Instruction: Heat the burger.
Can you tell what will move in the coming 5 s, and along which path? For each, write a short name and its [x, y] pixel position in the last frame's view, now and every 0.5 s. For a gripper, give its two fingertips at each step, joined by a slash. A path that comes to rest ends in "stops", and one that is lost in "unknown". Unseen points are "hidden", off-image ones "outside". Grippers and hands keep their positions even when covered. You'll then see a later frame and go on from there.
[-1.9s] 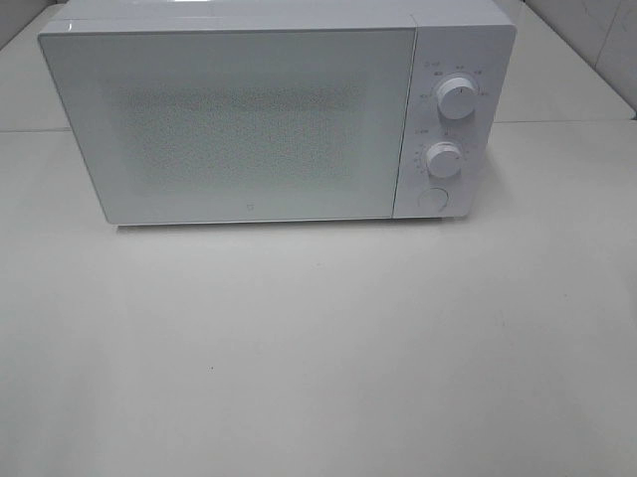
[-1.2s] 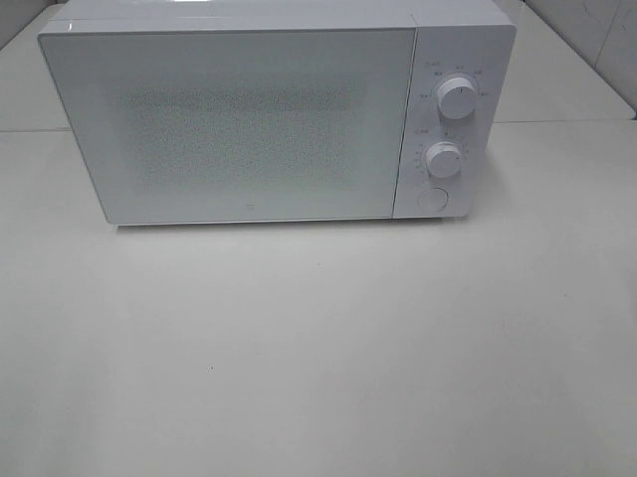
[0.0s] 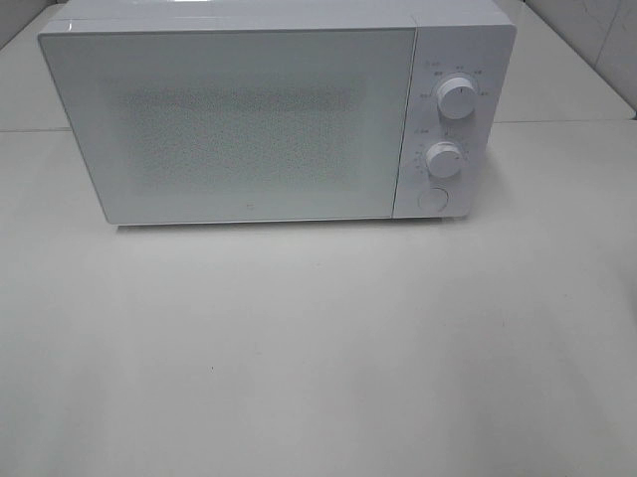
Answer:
black robot gripper: outside outside [541, 109]/[538, 126] [523, 137]/[518, 154] [533, 172]/[526, 185] [542, 193]/[537, 204] [533, 211]/[530, 221] [524, 228]/[524, 238] [489, 214]/[490, 223] [459, 203]/[460, 212] [442, 202]/[443, 211]

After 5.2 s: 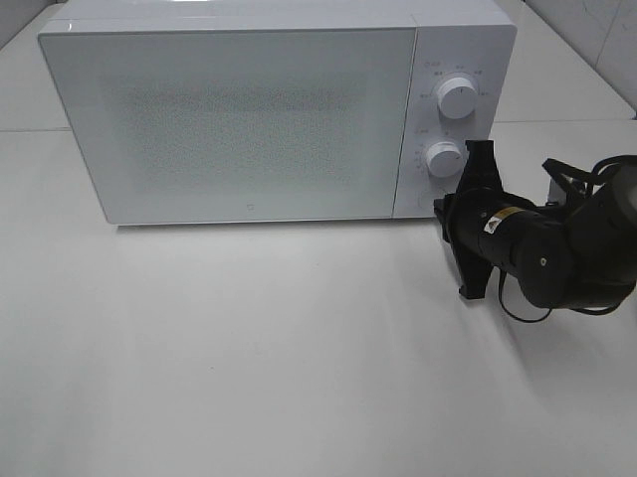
white microwave door: [239, 127] [239, 127] [239, 127] [239, 127] [239, 128] [231, 142] [188, 199] [143, 227] [131, 235] stops
black robot gripper: [435, 202]/[436, 211] [433, 201]/[433, 209] [430, 197]/[431, 205] [429, 193]/[430, 202] [428, 193]/[429, 202] [426, 193]/[427, 202] [426, 193]/[427, 202] [429, 191]/[430, 200] [435, 184]/[436, 193] [451, 190]/[453, 198] [466, 195]/[469, 203]

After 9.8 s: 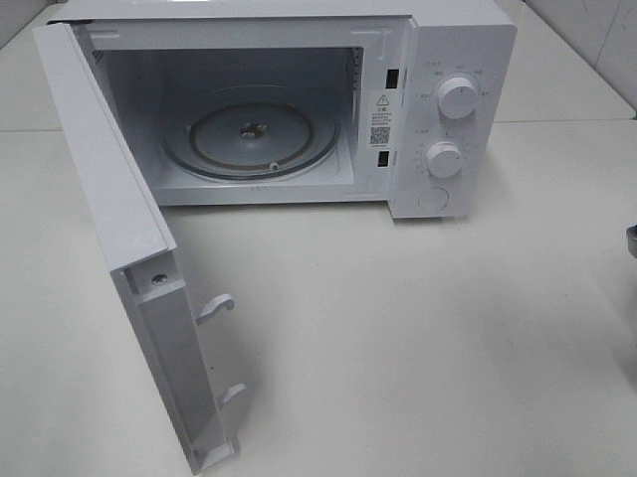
pink plate: hidden hidden hidden hidden hidden hidden hidden hidden [635, 241] [635, 243] [625, 250]

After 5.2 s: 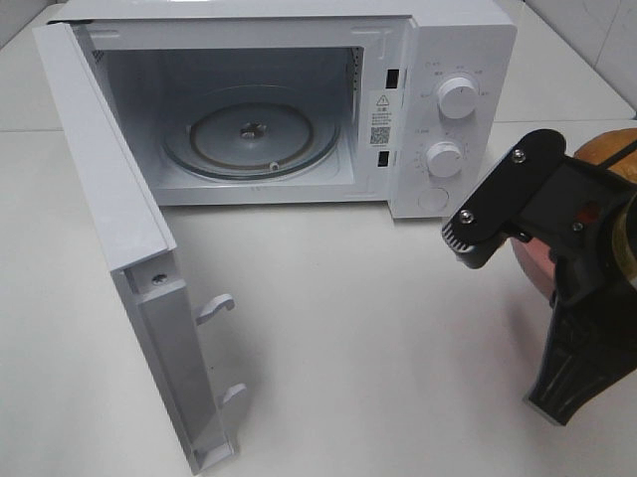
pink plate: [619, 254] [573, 262] [511, 255] [439, 235] [378, 230] [334, 233] [333, 197] [288, 228] [283, 197] [294, 176] [269, 172]
burger: [621, 189] [565, 196] [490, 190] [399, 176] [329, 175] [284, 182] [288, 148] [241, 186] [242, 157] [254, 138] [233, 137]
black robot gripper: outside outside [574, 184]/[564, 222] [494, 167]/[492, 205] [436, 165]/[439, 202] [399, 172]/[405, 207] [400, 137]/[404, 171] [347, 175]/[353, 205] [336, 144]/[342, 173] [343, 122]/[347, 149] [314, 121]/[318, 147]

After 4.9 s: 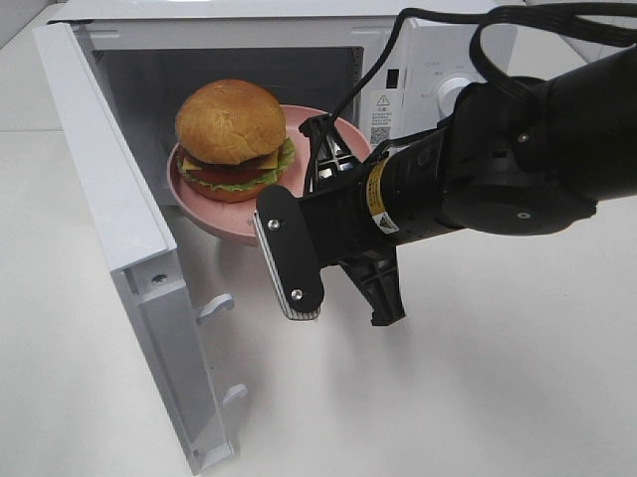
pink plate: [270, 175] [267, 156] [268, 157] [263, 163] [257, 161] [253, 152] [249, 144] [248, 131] stops
burger: [233, 140] [232, 120] [236, 125] [232, 133] [226, 131] [224, 121] [221, 111] [221, 98] stops
black robot gripper: [314, 123]/[318, 149] [315, 107]/[318, 132] [308, 107]/[312, 131] [296, 112]/[300, 135] [286, 112]/[290, 134] [280, 105]/[283, 126] [273, 99]/[276, 119] [269, 88]/[272, 108] [270, 85]/[273, 105] [267, 80]/[271, 112] [264, 53]/[274, 134]

